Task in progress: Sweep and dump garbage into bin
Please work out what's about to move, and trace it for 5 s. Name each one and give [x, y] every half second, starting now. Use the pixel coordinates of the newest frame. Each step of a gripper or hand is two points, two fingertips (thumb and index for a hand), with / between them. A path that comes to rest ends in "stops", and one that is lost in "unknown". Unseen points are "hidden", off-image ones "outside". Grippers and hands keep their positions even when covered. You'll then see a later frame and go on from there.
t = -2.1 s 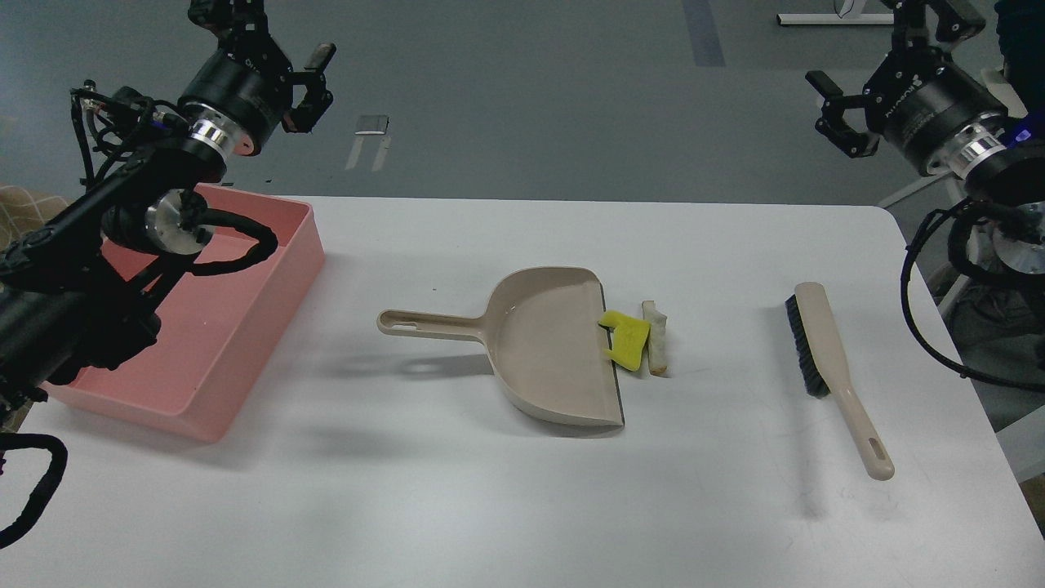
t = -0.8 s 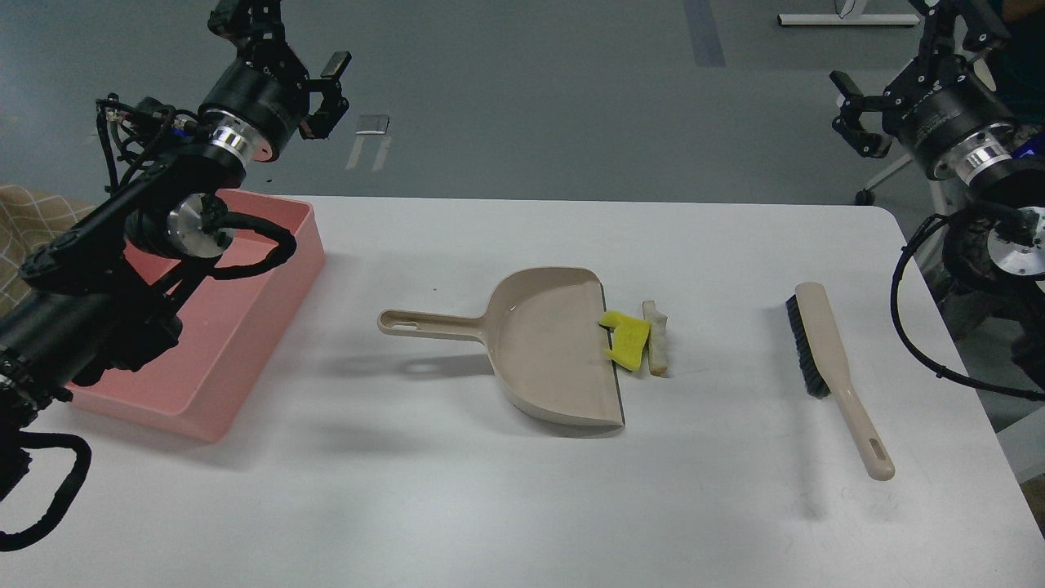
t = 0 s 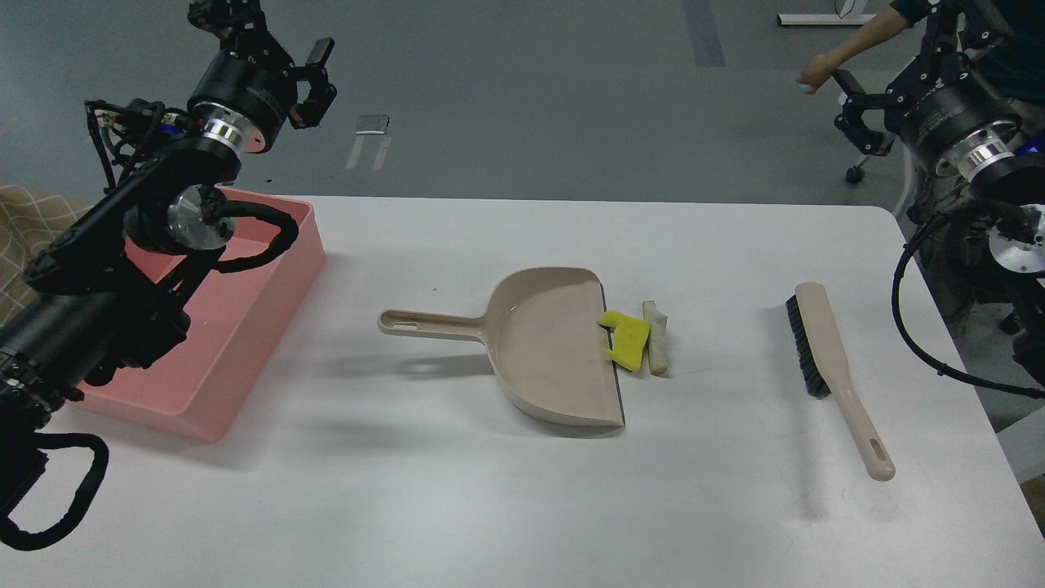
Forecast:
human hand: [800, 80]/[808, 91] [805, 57]/[802, 78] outside outside outside outside outside outside outside outside outside
robot's left gripper: outside/[322, 36] outside/[329, 41] outside/[361, 57] [325, 30]/[339, 102] [345, 209]/[349, 268] [400, 283]/[398, 332] [401, 298]/[398, 346] [407, 306]/[401, 352] [396, 301]/[391, 342] [415, 287]/[410, 324] [425, 292]/[417, 325]
robot's right gripper: outside/[845, 66] outside/[845, 68] outside/[840, 74] outside/[851, 74] [908, 20]/[845, 95] [913, 27]/[851, 102] [912, 29]/[850, 103] stops

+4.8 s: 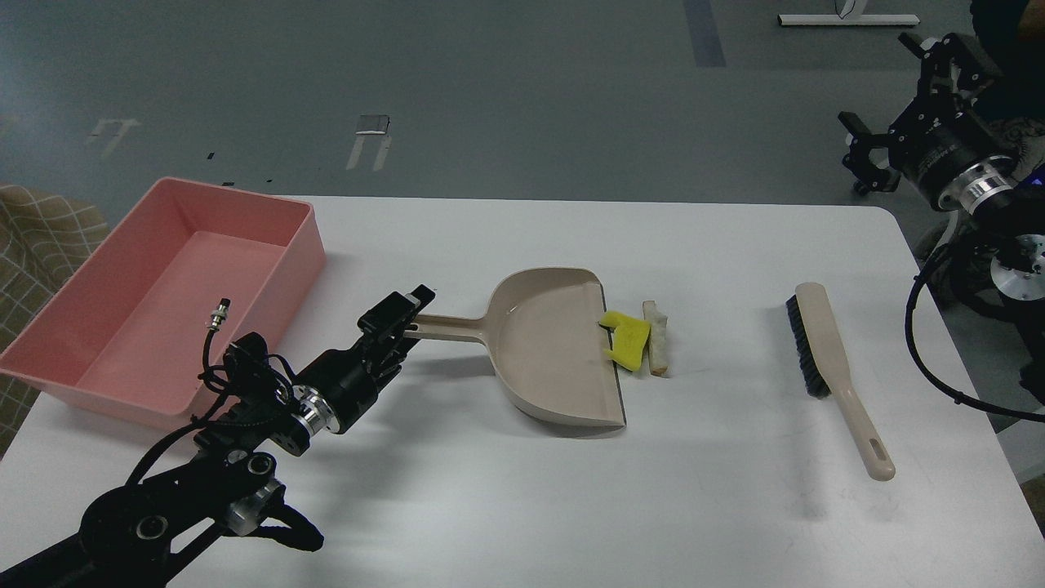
robot's left gripper: [428, 293]/[420, 328] [425, 307]/[422, 316] [422, 316]/[422, 316] stops
robot's right gripper: [910, 36]/[850, 109] [911, 35]/[850, 108] [912, 35]/[851, 108] [963, 38]/[914, 117] [1005, 180]/[1019, 246] [967, 350]/[1013, 402] [898, 381]/[942, 423] [857, 403]/[887, 427] [829, 409]/[857, 431] [831, 416]/[858, 438] [832, 420]/[851, 435]

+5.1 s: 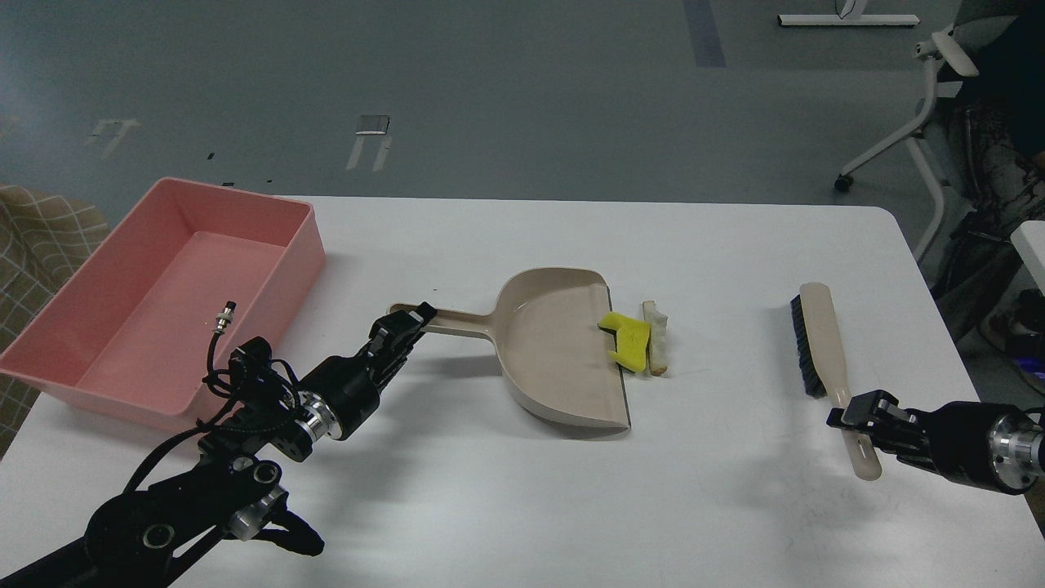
beige dustpan: [544, 345] [544, 346] [542, 346] [542, 348] [542, 348] [548, 337] [520, 285] [405, 197] [260, 130] [87, 148] [36, 196]
beige hand brush: [828, 367] [822, 343] [788, 335] [704, 359] [609, 351] [695, 297] [857, 288] [854, 313] stops
yellow sponge piece: [625, 340] [625, 340] [625, 340] [625, 340] [553, 365] [547, 357] [520, 309] [411, 226] [276, 165] [118, 188] [94, 259]
triangular bread slice: [656, 338] [656, 338] [656, 338] [656, 338] [562, 337] [556, 328] [528, 280] [425, 196] [295, 134] [142, 159] [115, 230]
robot's left gripper: [428, 316]/[428, 316] [429, 316]/[429, 316] [428, 317]/[428, 317] [431, 320]/[431, 320] [431, 320]/[431, 320] [438, 314]/[438, 314] [406, 281]/[406, 281] [268, 184]/[268, 184] [78, 90]/[78, 90] outside outside
robot's right gripper: [833, 422]/[848, 434] [842, 428]/[842, 428] [806, 393]/[806, 393] [712, 425]/[712, 425] [609, 421]/[609, 421] [697, 353]/[697, 353] [860, 357]/[860, 357] [854, 378]/[854, 378] stops

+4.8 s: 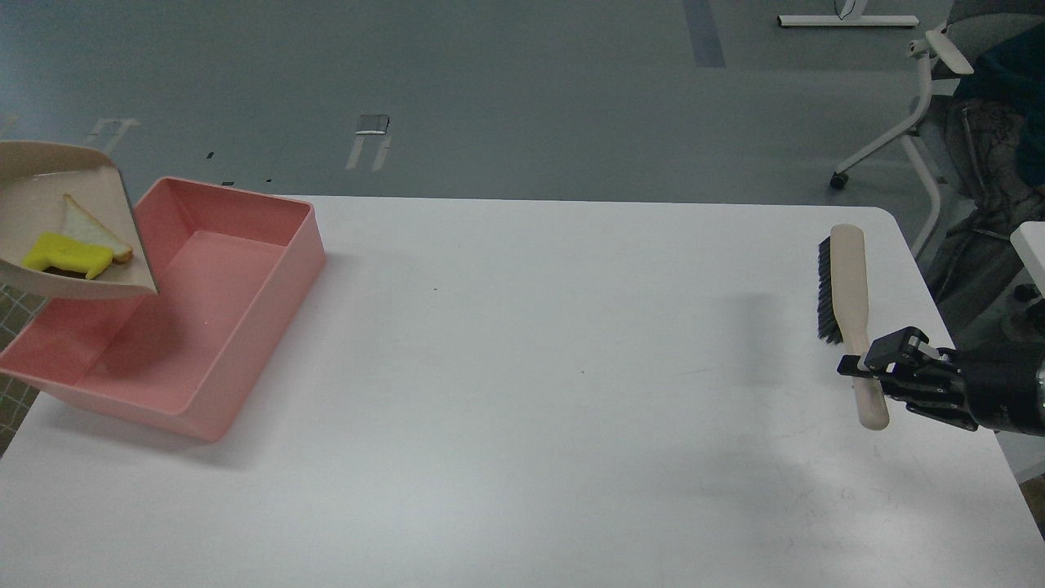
beige dustpan: [36, 217] [37, 161] [38, 104] [116, 44] [366, 67] [486, 201] [502, 295] [501, 328] [499, 335] stops
beige hand brush: [849, 312] [846, 309] [843, 306] [846, 303] [853, 314] [839, 334] [822, 343] [812, 350] [792, 344] [784, 320] [781, 306]
yellow sponge piece: [69, 255] [136, 266] [203, 277] [253, 286] [253, 286] [253, 286] hidden [253, 286] stops
triangular bread slice: [91, 229] [155, 231] [219, 233] [266, 235] stops
robot's left gripper: outside outside outside outside outside [364, 171]/[364, 171] [383, 249]/[383, 249] [395, 270]/[384, 290] [403, 285]/[383, 320] [406, 329]/[384, 363] [395, 336]/[375, 369]
robot's right gripper: [849, 375]/[849, 375] [848, 375]/[848, 375] [844, 374]/[844, 374] [842, 365]/[842, 365] [863, 376]/[863, 376] [847, 400]/[847, 400] [832, 414]/[832, 414] [821, 415]/[821, 415] [804, 411]/[804, 411] [784, 374]/[784, 374] [775, 364]/[775, 364]

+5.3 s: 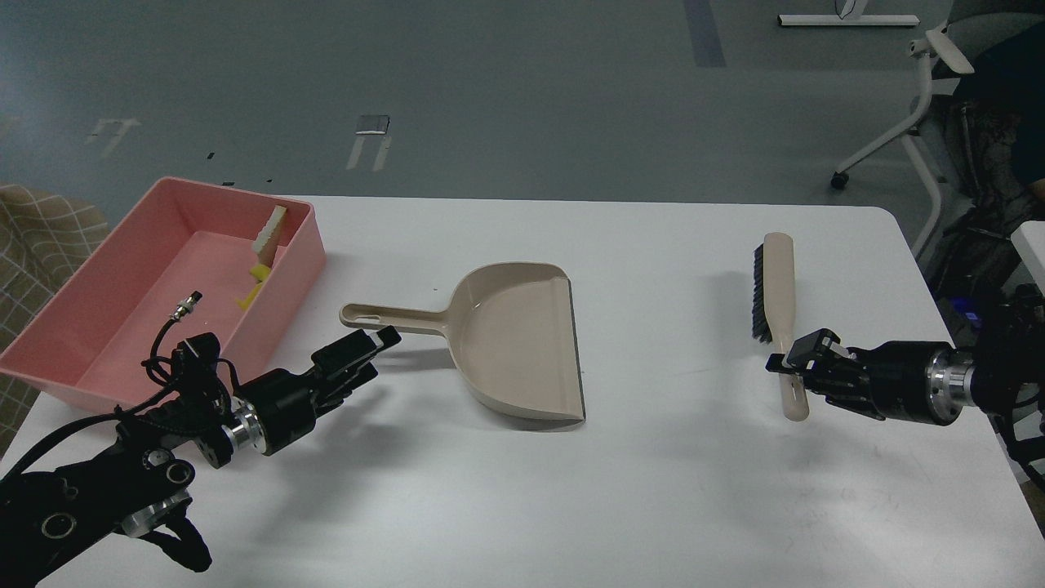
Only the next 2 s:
beige hand brush: [779, 312] [781, 330] stops
robot's left gripper: [394, 335]/[373, 368] [394, 334]/[375, 367] [392, 333]/[372, 366] [353, 347]/[334, 380] [225, 56]/[261, 126]
robot's right gripper: [773, 369]/[778, 374] [771, 381]/[786, 396] [780, 369]/[822, 411] [870, 313]/[913, 362] [1027, 48]/[1003, 131]

